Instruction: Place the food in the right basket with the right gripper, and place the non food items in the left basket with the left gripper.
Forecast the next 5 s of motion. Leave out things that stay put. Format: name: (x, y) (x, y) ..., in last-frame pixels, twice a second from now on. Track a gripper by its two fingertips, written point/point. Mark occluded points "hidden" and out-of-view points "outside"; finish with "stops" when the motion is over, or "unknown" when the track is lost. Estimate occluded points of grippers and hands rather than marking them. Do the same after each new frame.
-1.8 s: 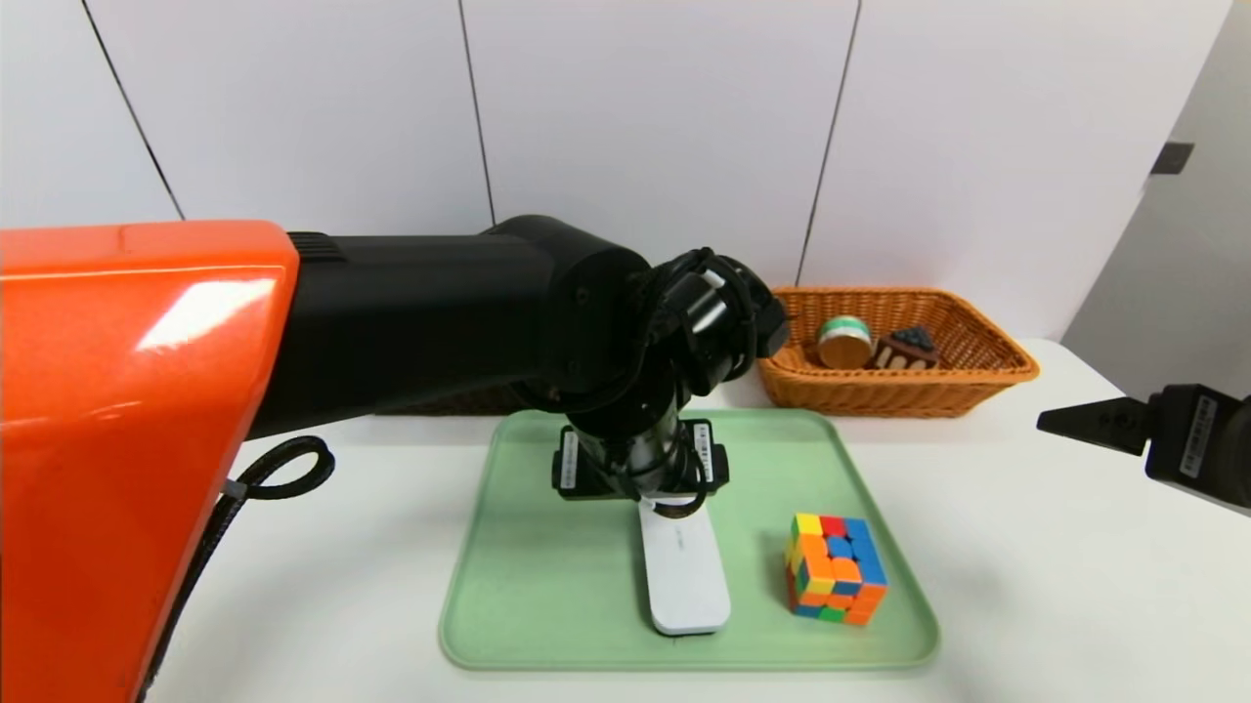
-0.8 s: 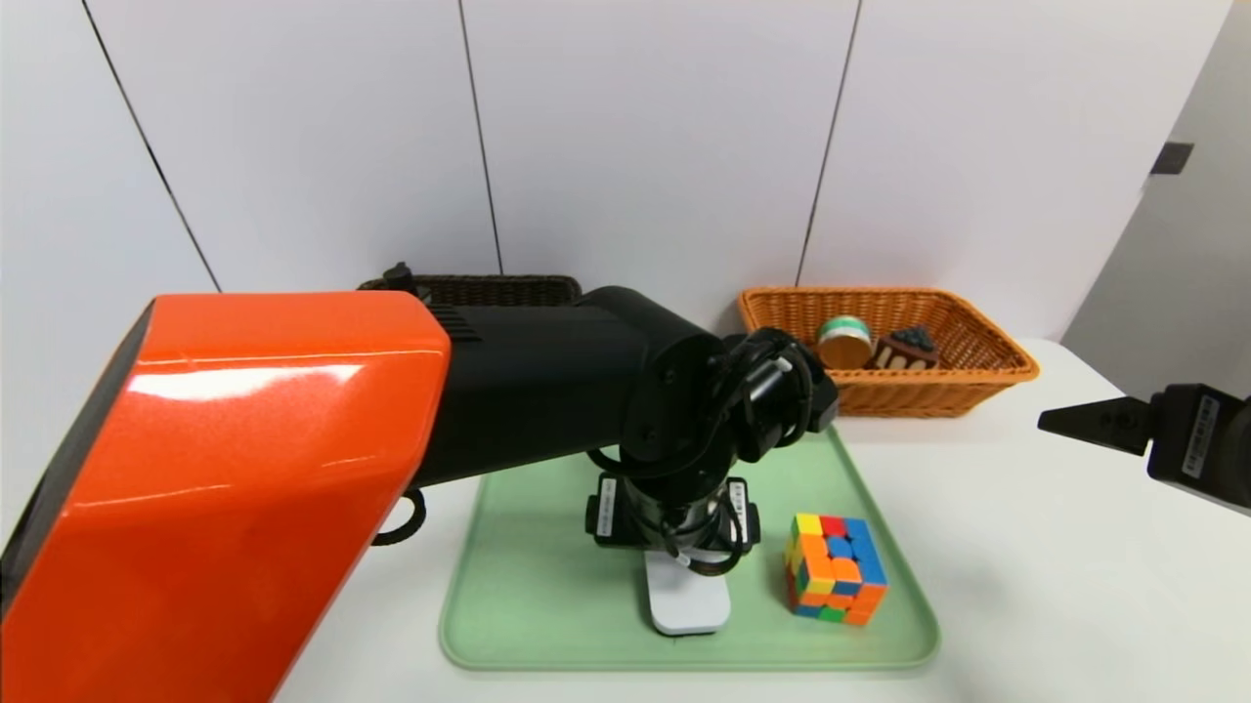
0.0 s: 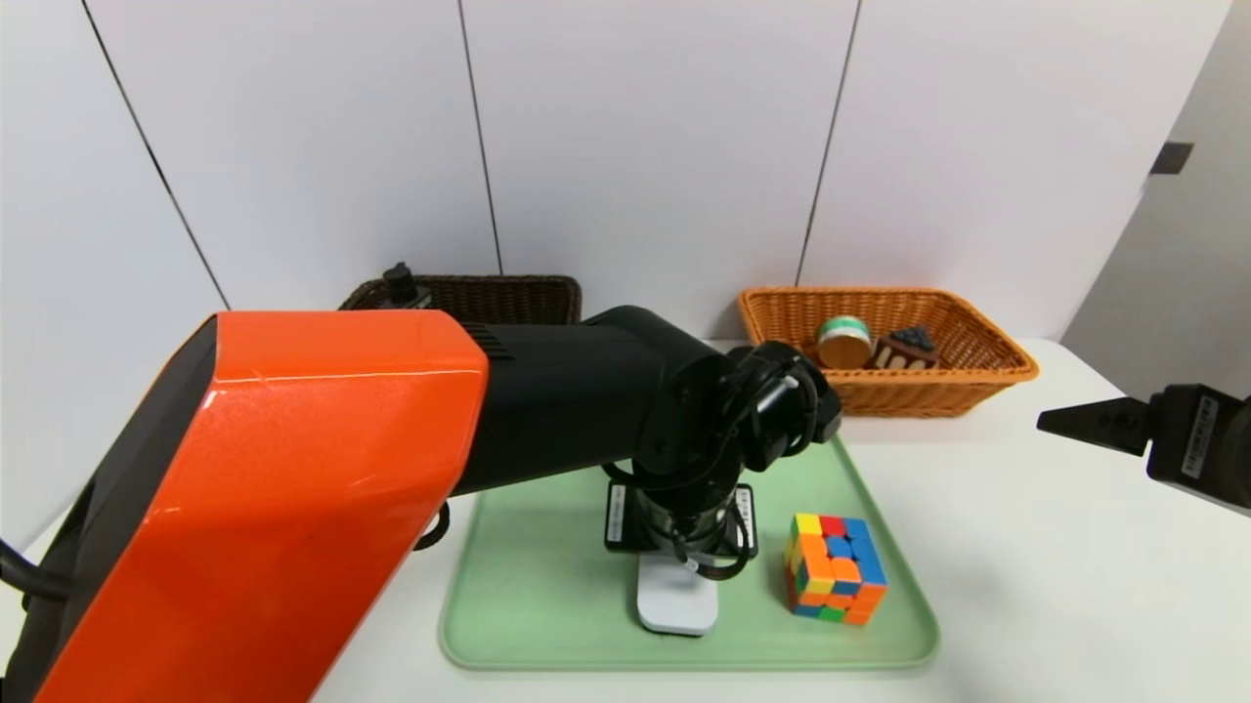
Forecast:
white rectangular case: (676, 564) (680, 495) (603, 408) (521, 320) (479, 292) (474, 314) (472, 325) stops
left gripper: (639, 551)/(715, 551) (639, 476)/(721, 476) (566, 392)/(641, 392) (488, 309)/(554, 309) (450, 284)/(509, 284) (447, 307)/(502, 307) (446, 320)/(499, 320) (438, 325)/(504, 325) (424, 304)/(516, 304) (432, 250)/(536, 251) (512, 250)/(643, 254)

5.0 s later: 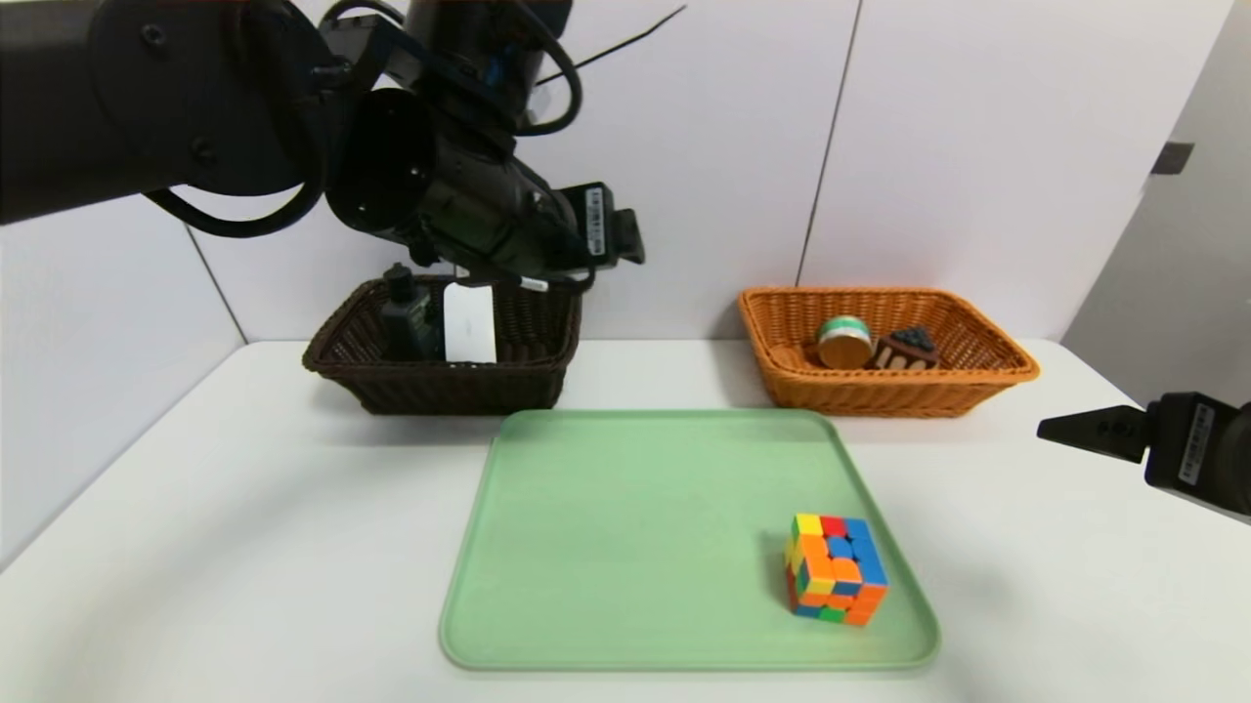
left gripper: (512, 250)/(643, 254) (650, 349)/(805, 349) (749, 446)/(906, 451) (776, 510)/(910, 522) (778, 541)/(904, 552) (778, 553)/(901, 565) (783, 557)/(892, 567) (787, 560)/(884, 570) stops
right gripper: (1036, 430)/(1149, 406) (1036, 435)/(1149, 412) (1034, 439)/(1148, 415) (1034, 452)/(1146, 428) (1036, 459)/(1148, 436) stops

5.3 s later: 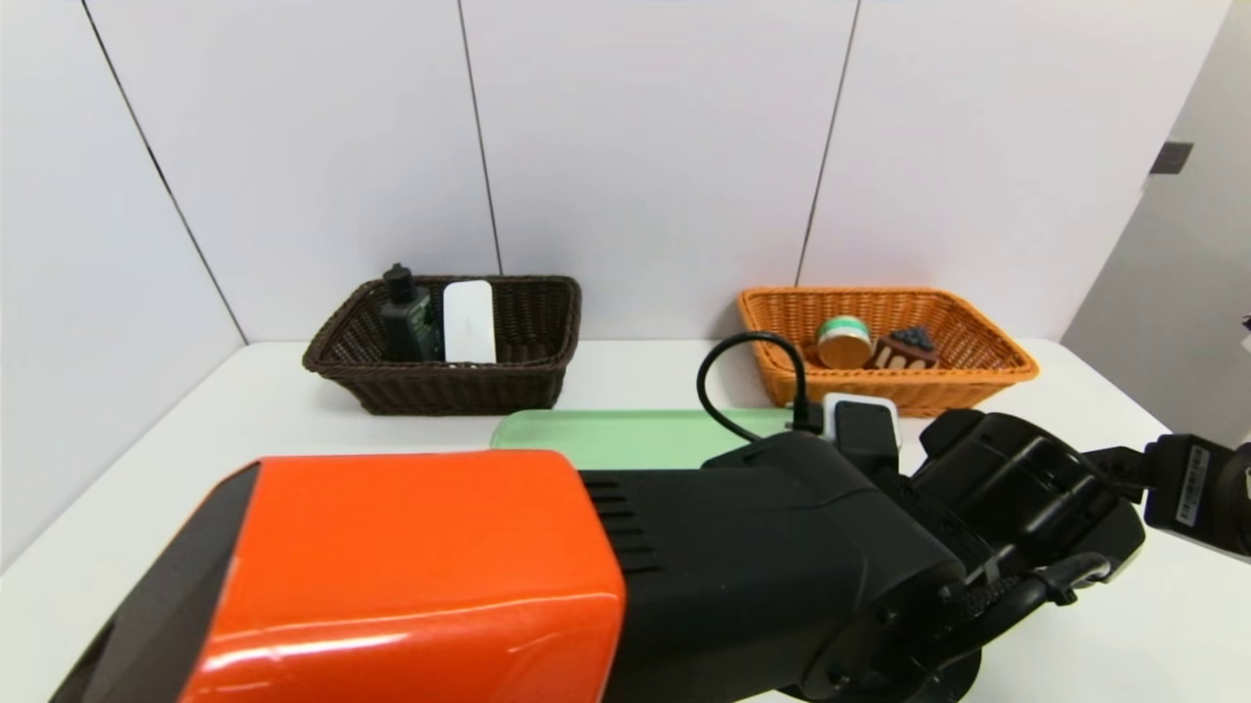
multicolored puzzle cube: hidden (721, 353) (567, 282) (531, 301) (522, 329) (519, 339) stops
left gripper: (790, 553)/(880, 562) (693, 359)/(765, 363) (539, 276)/(595, 276) (505, 295)/(557, 295) (496, 323)/(547, 323) (488, 331)/(552, 331) (457, 271)/(541, 271) (396, 226)/(499, 230) (243, 303)/(349, 311) outside outside
right gripper: (1040, 467)/(1151, 445) (1042, 470)/(1153, 449) (1044, 467)/(1155, 446) (1047, 464)/(1158, 442) (1045, 463)/(1156, 441) (1042, 465)/(1154, 443) (1039, 451)/(1151, 429) (1010, 402)/(1126, 384) (981, 380)/(1095, 351) (1074, 377)/(1175, 375) outside

